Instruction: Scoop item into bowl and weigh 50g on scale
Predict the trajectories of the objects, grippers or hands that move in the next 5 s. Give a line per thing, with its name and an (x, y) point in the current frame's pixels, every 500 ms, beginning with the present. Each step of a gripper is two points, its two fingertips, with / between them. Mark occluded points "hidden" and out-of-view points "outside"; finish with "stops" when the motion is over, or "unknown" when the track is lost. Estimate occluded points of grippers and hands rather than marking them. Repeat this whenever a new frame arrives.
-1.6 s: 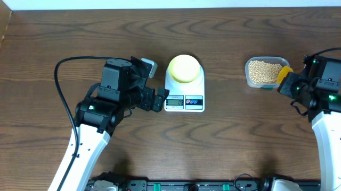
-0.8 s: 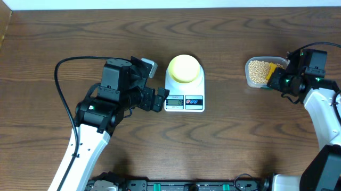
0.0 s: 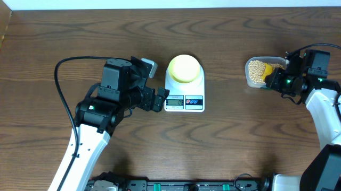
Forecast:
yellow measuring scoop: (269, 73) (267, 73) (266, 73) (272, 74) (278, 74) (269, 69) (234, 61) (201, 54) (195, 56) (191, 58) (192, 58)
robot's right gripper: (266, 78)/(266, 78) (266, 78)/(266, 78) (272, 79)/(272, 79) (281, 82)/(281, 82) (293, 85)/(293, 85) (287, 81)/(287, 81) (245, 66)/(245, 66) (213, 61)/(213, 61) (203, 65)/(203, 65) stops

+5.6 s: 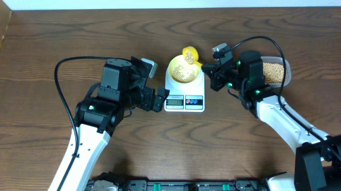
yellow measuring scoop: (193, 57) (193, 56) (194, 53) (202, 48) (279, 62) (275, 67) (271, 71) (268, 74) (272, 74) (282, 74) (277, 69)
robot's right gripper: (203, 67)/(203, 67) (205, 65)/(205, 65) (206, 64)/(206, 64) (213, 59)/(213, 59) (281, 72)/(281, 72) (270, 81)/(270, 81) (272, 81)/(272, 81) (273, 83)/(273, 83) (281, 83)/(281, 83) (294, 84)/(294, 84) (291, 82)/(291, 82)

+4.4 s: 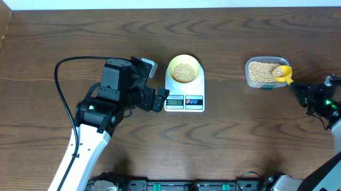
yellow measuring scoop: (283, 75) (278, 70) (273, 64) (255, 59) (228, 55) (216, 54) (207, 53) (200, 53) (199, 53) stops
robot's right gripper: (292, 84)/(292, 84) (292, 82)/(292, 82) (288, 80)/(288, 80) (269, 69)/(269, 69) (239, 64)/(239, 64) (217, 64)/(217, 64) (213, 63)/(213, 63) (211, 63)/(211, 63) (211, 65)/(211, 65) (206, 66)/(206, 66) (207, 65)/(207, 65)

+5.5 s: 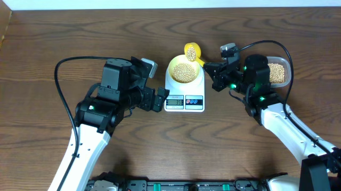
yellow measuring scoop: (195, 55) (194, 56) (193, 57) (192, 58) (190, 59) (190, 59) (191, 59) (191, 60) stops
robot's right gripper: (205, 65)/(205, 65) (204, 67)/(204, 67) (204, 67)/(204, 67) (204, 68)/(204, 68) (201, 69)/(201, 69) stops

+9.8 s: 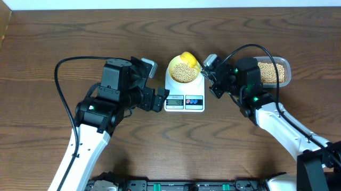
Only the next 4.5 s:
yellow measuring scoop: (191, 62) (186, 60) (187, 58) (223, 36) (258, 49) (267, 65) (266, 70) (263, 69) (265, 66) (261, 70)
robot's right gripper: (202, 72)/(202, 72) (198, 72)/(198, 72) (198, 68)/(198, 68) (228, 49)/(228, 49) (266, 59)/(266, 59) (270, 75)/(270, 75) (271, 79)/(271, 79) (265, 78)/(265, 78) (270, 73)/(270, 73) (265, 79)/(265, 79)

